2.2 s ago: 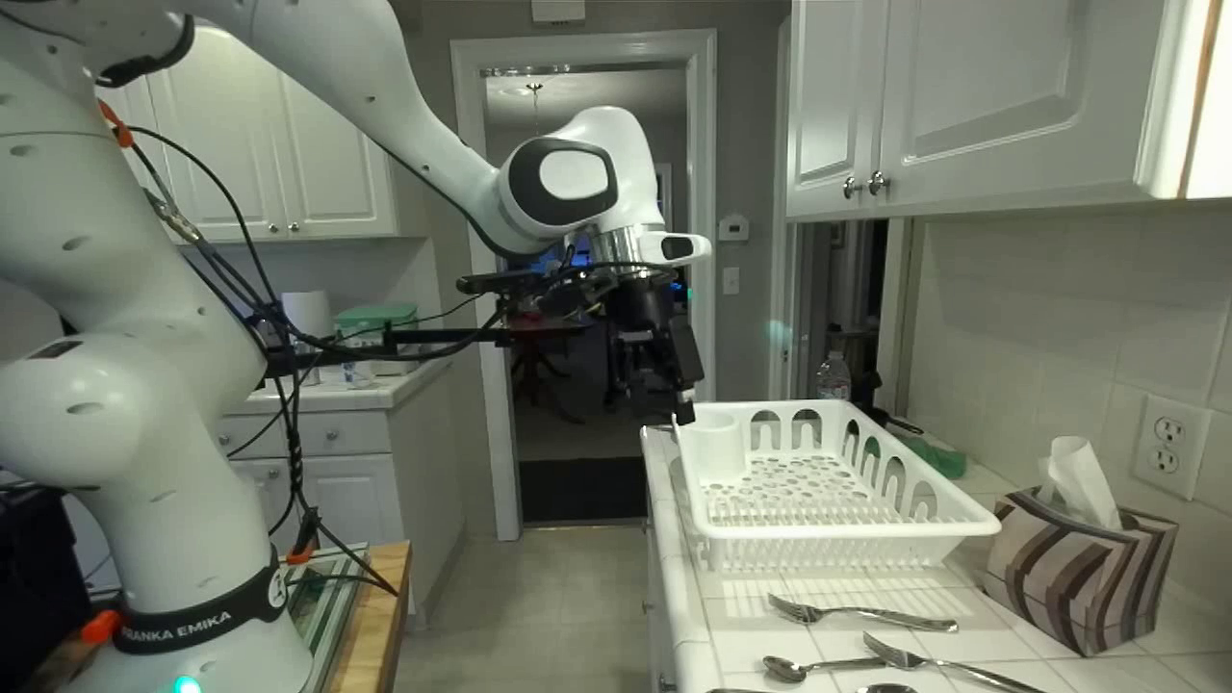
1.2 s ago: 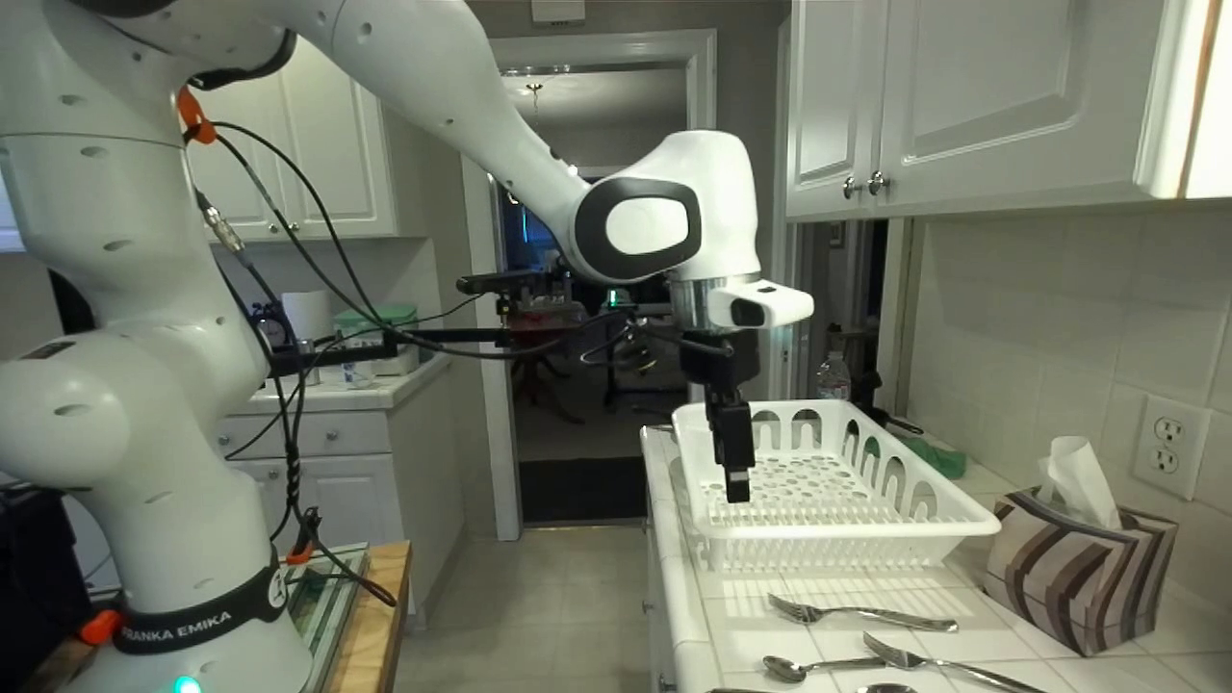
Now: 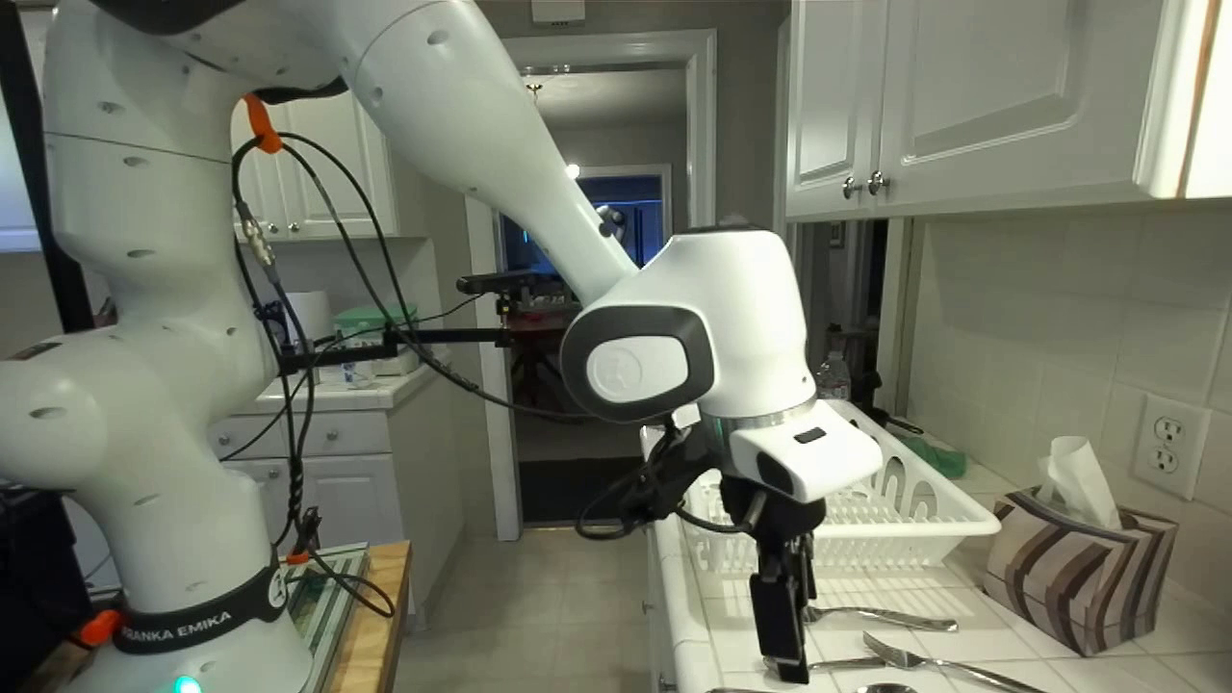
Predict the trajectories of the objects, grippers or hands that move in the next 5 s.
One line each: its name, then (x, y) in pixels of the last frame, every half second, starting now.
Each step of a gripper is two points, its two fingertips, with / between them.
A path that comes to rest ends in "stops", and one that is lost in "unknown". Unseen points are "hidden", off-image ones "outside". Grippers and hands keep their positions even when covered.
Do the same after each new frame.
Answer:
large metal spoon: (828, 689) (828, 689) (828, 689) (828, 689) (828, 689) (828, 689) (833, 690) (843, 691) (848, 681) (850, 608) (830, 477)
gripper: (797, 678)/(806, 601) (812, 676)/(817, 599) (832, 687)/(825, 612) outside/(832, 641) outside/(838, 659) outside/(848, 676) outside outside outside (901, 618)/(900, 614) (872, 473)/(871, 471)

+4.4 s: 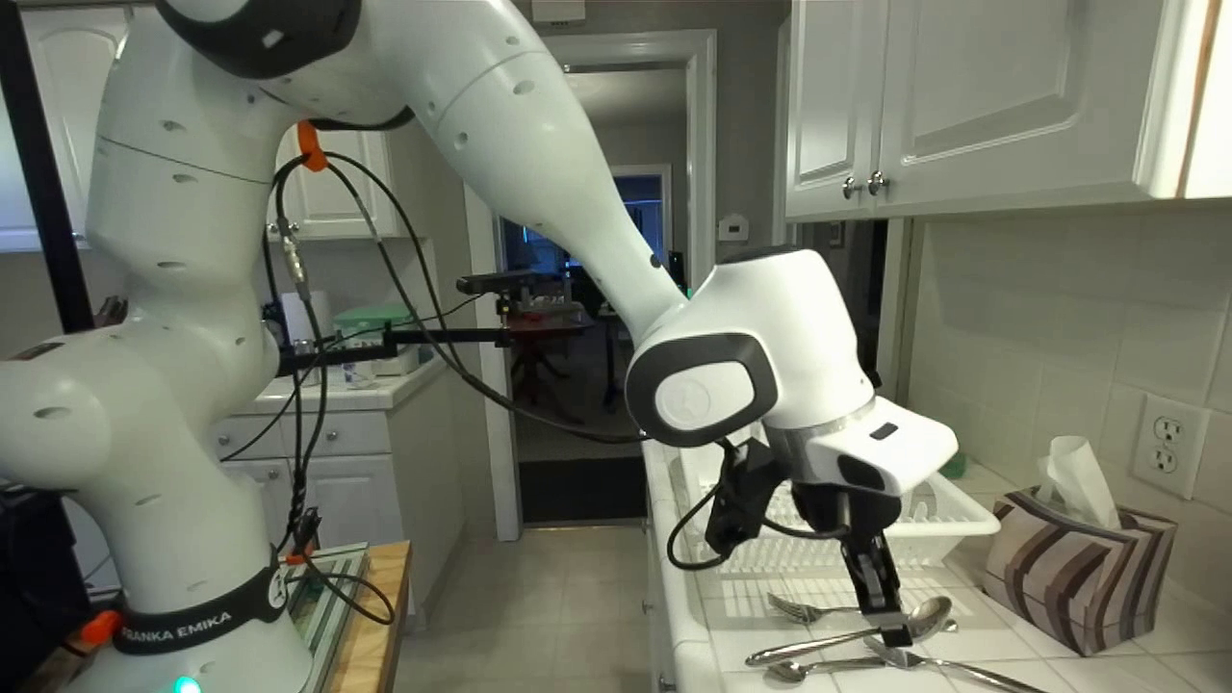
large metal spoon: (853, 635) (838, 496) (788, 423) (756, 392) (755, 389) (755, 389) (748, 362) (733, 356) (721, 359) (717, 374) (716, 388)
gripper: (900, 643)/(899, 640) (882, 498)/(881, 495) (819, 414)/(818, 413) (780, 374)/(779, 372) (784, 377)/(783, 375) (784, 377)/(784, 375) (775, 345)/(774, 345) (750, 337)/(749, 336) (735, 344)/(734, 343) (734, 355)/(732, 354) (728, 363)/(726, 362)

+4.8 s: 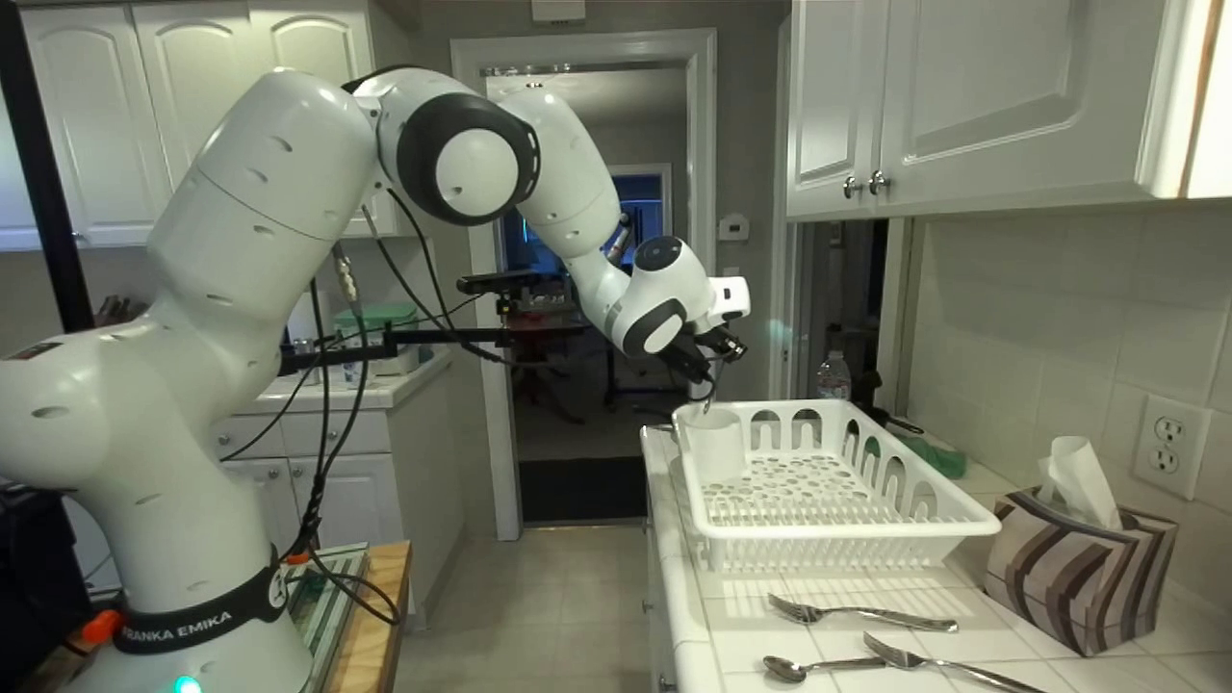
large metal spoon: (716, 383) (716, 395) (716, 406) (716, 412) stops
gripper: (731, 359)/(729, 358) (728, 368)/(727, 367) (726, 374)/(725, 374) (725, 380)/(722, 379) (739, 385)/(715, 375) (766, 370)/(726, 355) (777, 361)/(739, 344) (787, 386)/(756, 365) (788, 396)/(758, 373) (825, 426)/(806, 399) (855, 479)/(849, 443)

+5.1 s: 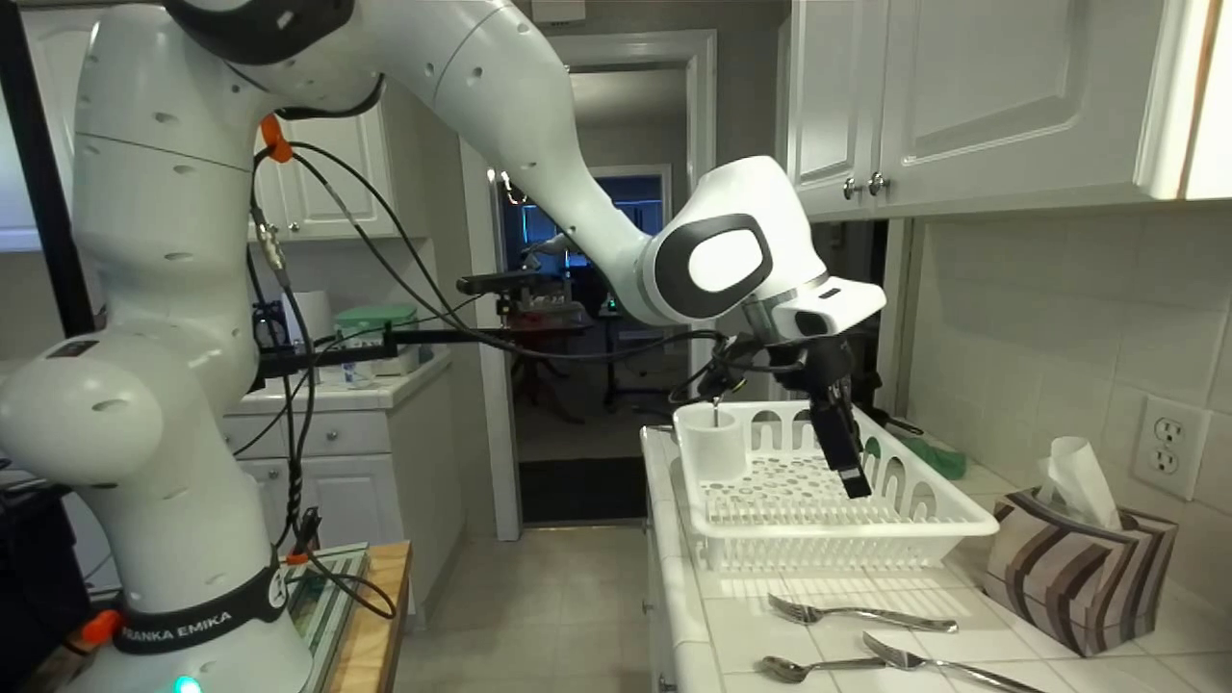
metal fork: (951, 668) (951, 668) (951, 668) (951, 668) (951, 668) (951, 668) (951, 668) (953, 670) (954, 672) (961, 675) (978, 647)
gripper: (863, 492)/(856, 453) (878, 539)/(870, 490) (881, 543)/(872, 494) (917, 588)/(898, 533) (970, 656)/(936, 587) (979, 676)/(945, 603) outside/(966, 629) outside/(961, 627) outside/(965, 655) (980, 691)/(974, 680) (999, 660)/(992, 650)

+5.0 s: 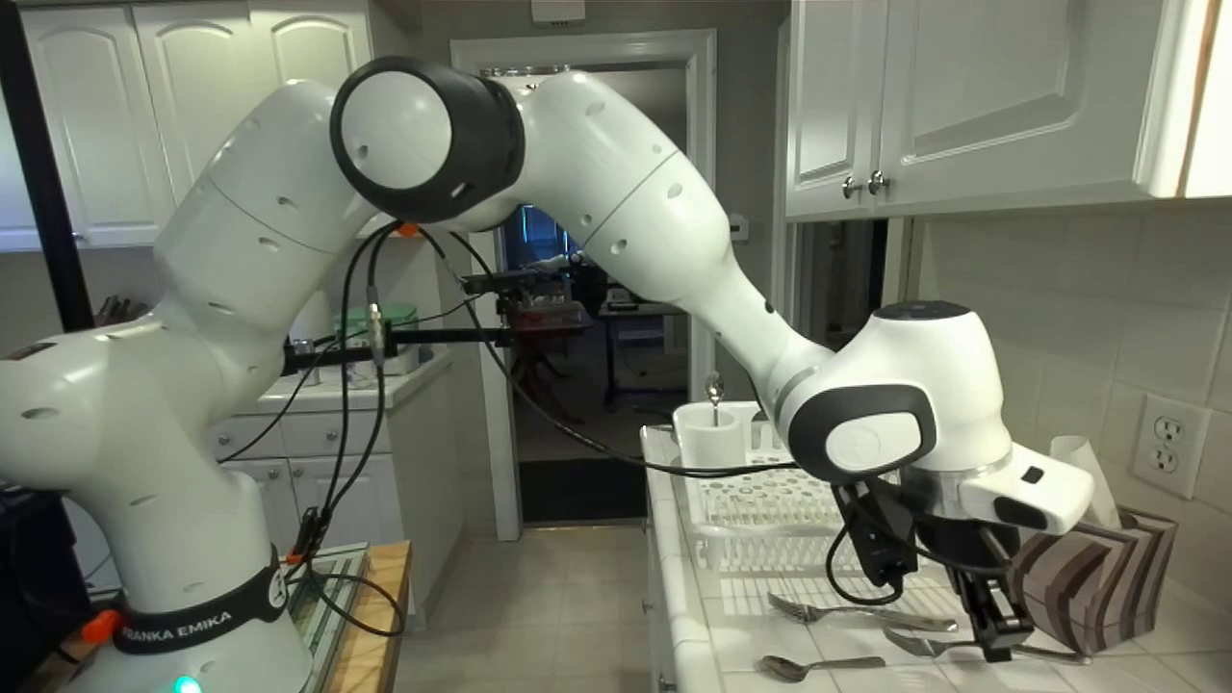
metal fork: (978, 647) (971, 562) (909, 491) (860, 451) (814, 418) (774, 394) (743, 378) (727, 373) (727, 378) (726, 383) (724, 394)
gripper: (999, 660)/(992, 650) (994, 571)/(987, 563) (926, 498)/(920, 492) (870, 456)/(865, 451) (828, 421)/(824, 418) (787, 397)/(783, 393) (741, 378)/(737, 375) (727, 373)/(722, 370) (731, 382)/(726, 379) stops

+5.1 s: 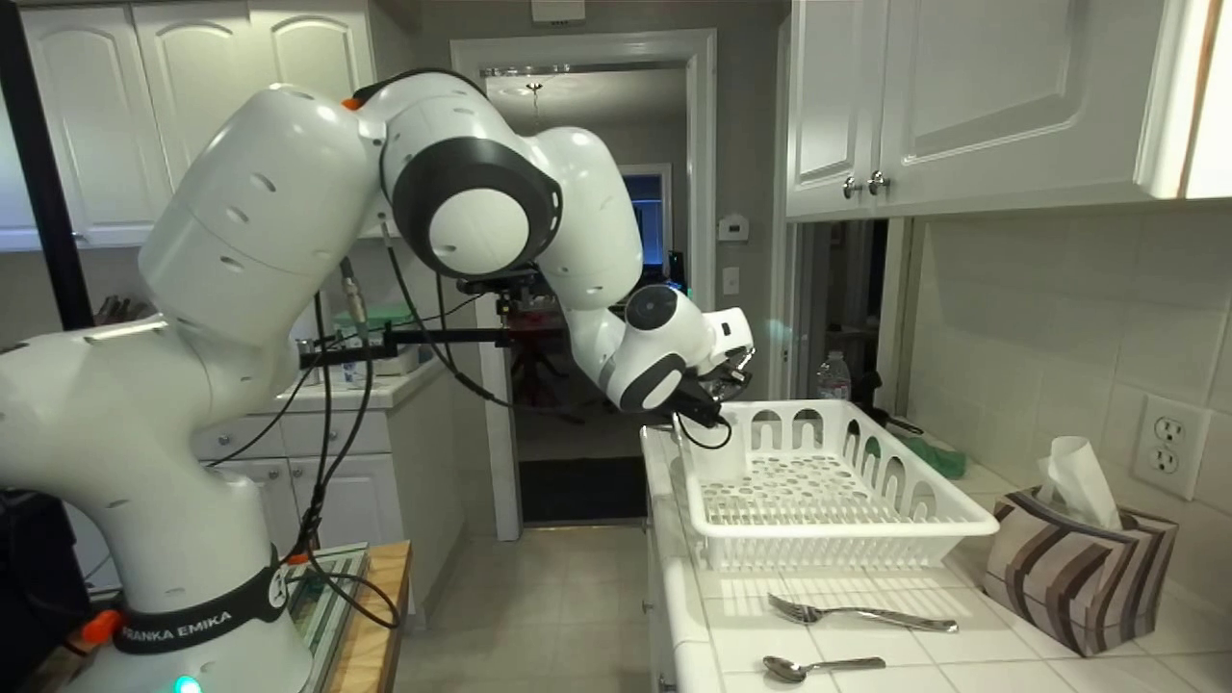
metal fork: (724, 397) (724, 400) (723, 412) (722, 429) stops
gripper: (733, 383)/(728, 380) (732, 387)/(727, 385) (729, 387)/(724, 385) (739, 389)/(721, 382) (757, 394)/(718, 380) (788, 399)/(746, 388) (823, 430)/(778, 419) (824, 454)/(783, 438) (863, 477)/(826, 449) (905, 513)/(874, 471) (925, 564)/(902, 506)

